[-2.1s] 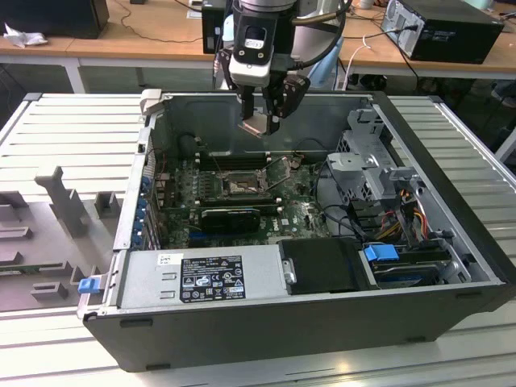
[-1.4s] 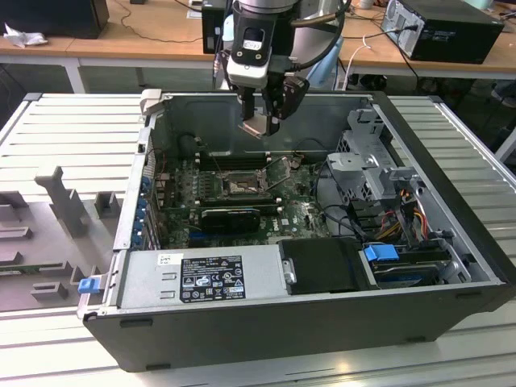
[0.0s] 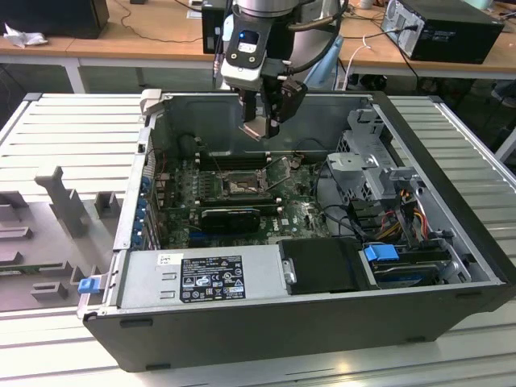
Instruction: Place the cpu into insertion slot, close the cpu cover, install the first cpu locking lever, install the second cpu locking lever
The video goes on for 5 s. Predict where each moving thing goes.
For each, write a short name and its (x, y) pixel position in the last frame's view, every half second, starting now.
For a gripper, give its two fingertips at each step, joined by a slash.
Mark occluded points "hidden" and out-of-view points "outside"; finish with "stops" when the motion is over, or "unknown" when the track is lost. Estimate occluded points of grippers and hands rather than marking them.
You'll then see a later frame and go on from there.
silver CPU chip: (257, 127) (257, 129) (256, 129) (253, 130) (252, 131) (252, 132) (251, 133) (251, 134) (251, 137) stops
gripper: (270, 138)/(251, 124) (270, 139)/(252, 125) (268, 140)/(251, 126) (265, 140)/(248, 126) (264, 141)/(247, 126) (263, 142)/(247, 127) (263, 143)/(247, 128) (263, 144)/(247, 130) (263, 147)/(246, 133) stops

